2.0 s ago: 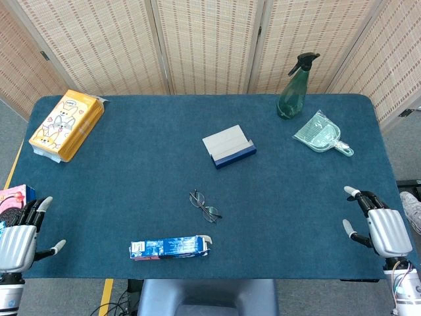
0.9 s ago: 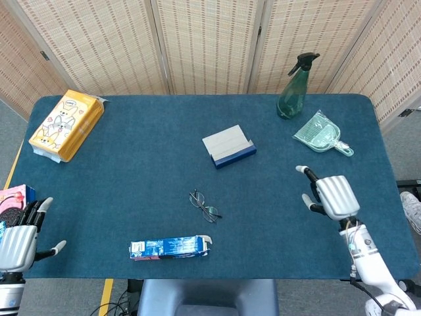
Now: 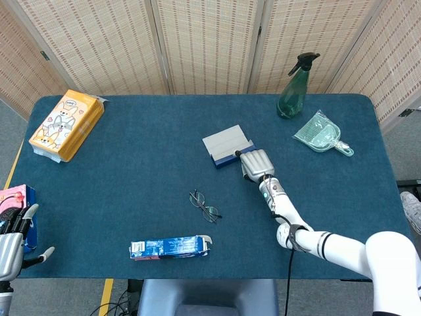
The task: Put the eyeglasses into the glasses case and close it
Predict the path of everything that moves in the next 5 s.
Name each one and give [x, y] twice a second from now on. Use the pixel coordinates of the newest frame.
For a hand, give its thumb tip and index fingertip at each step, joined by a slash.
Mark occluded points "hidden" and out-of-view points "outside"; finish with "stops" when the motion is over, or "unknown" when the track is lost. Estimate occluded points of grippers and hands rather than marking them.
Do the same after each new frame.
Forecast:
blue glasses case with grey lining: [230, 146] [230, 146] [227, 159] [243, 176] [258, 182] [257, 185] [250, 197] [247, 201] [244, 199] [237, 192] [232, 189]
right robot hand: [243, 169]/[237, 153] [228, 167]/[221, 153] [236, 182]/[229, 171] [266, 188]/[259, 178] [280, 179]/[273, 165] [277, 173]/[270, 159] [255, 185]/[247, 172] [250, 193]/[238, 171] [242, 189]/[231, 164] [233, 182]/[222, 155] [227, 182]/[214, 153]

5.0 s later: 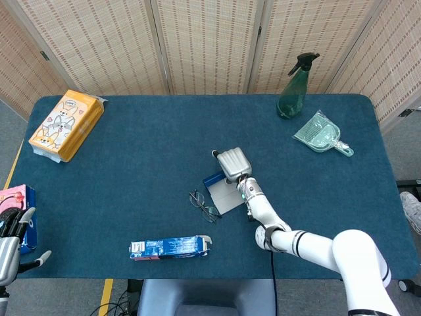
thin-framed eyeglasses: [205, 206] [205, 206] [205, 206] [205, 206] hidden [196, 215] [196, 216] [195, 216] [195, 217] [204, 209] [224, 197]
left robot hand: [50, 251]/[34, 209] [53, 251]/[37, 207] [51, 251]/[36, 209] [50, 253]/[34, 210] [47, 255]/[30, 212] [46, 256]/[29, 213] [46, 256]/[29, 212] [45, 256]/[29, 213] [44, 257]/[27, 214] [45, 256]/[28, 213] [48, 255]/[32, 212]
right robot hand: [227, 182]/[214, 153] [238, 180]/[224, 152] [224, 190]/[205, 162] [214, 208]/[194, 189] [205, 210]/[188, 194] [195, 216]/[176, 203] [195, 215]/[180, 203] [195, 214]/[184, 205] [194, 214]/[184, 207] [205, 207]/[193, 198] [227, 196]/[216, 186]

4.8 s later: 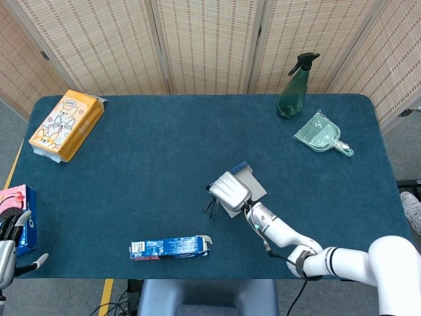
thin-framed eyeglasses: [216, 201] [236, 192] [238, 190] [237, 190] [237, 190] [238, 191] [238, 192] [238, 191] [237, 190] [232, 187] [232, 186]
right robot hand: [218, 199]/[207, 189] [239, 191]/[229, 181] [241, 189]/[231, 178] [243, 191]/[224, 165] [243, 192]/[219, 159] [237, 194]/[214, 161] [233, 195]/[210, 162] [236, 194]/[215, 163] [238, 192]/[219, 163] [233, 189]/[212, 159] [234, 186]/[212, 154]

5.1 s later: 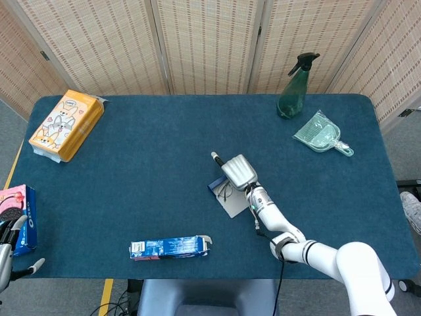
blue glasses case with grey lining: [237, 189] [237, 189] [237, 189] [237, 189] [237, 189] [237, 189] [236, 189] [232, 185] [228, 181] [231, 182] [241, 193]
thin-framed eyeglasses: [232, 186] [232, 186] [229, 182] [229, 182] [229, 182] [229, 182] [229, 182] [225, 180] [222, 179] [225, 181] [237, 193]
left robot hand: [43, 260]/[26, 217] [45, 260]/[29, 217] [43, 261]/[25, 217] [43, 259]/[26, 217] [47, 258]/[32, 215] [49, 259]/[33, 215] [49, 259]/[33, 215] [48, 258]/[32, 215] [47, 258]/[31, 215] [47, 258]/[31, 215] [53, 257]/[38, 213]
right robot hand: [234, 186]/[213, 154] [232, 190]/[210, 162] [222, 188]/[205, 159] [236, 189]/[215, 160] [255, 201]/[242, 176] [259, 201]/[247, 178] [259, 200]/[248, 178] [254, 196]/[244, 176] [243, 193]/[235, 177] [244, 196]/[236, 182] [255, 205]/[247, 191]

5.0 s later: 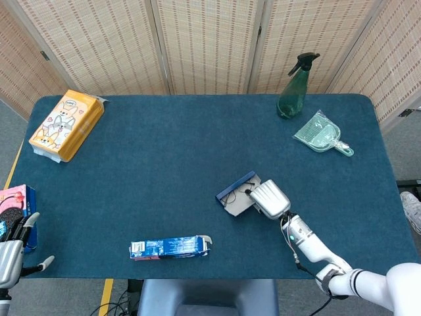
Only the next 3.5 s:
blue glasses case with grey lining: [241, 193] [229, 188] [222, 188] [222, 188] [222, 187] [221, 186] stops
thin-framed eyeglasses: [237, 193] [226, 191] hidden hidden hidden hidden hidden hidden
right robot hand: [255, 205]/[247, 191] [239, 197]/[232, 185] [230, 192]/[219, 178] [228, 191]/[212, 170] [232, 190]/[215, 170] [228, 190]/[215, 174] [234, 189]/[214, 160] [278, 184]/[264, 151]

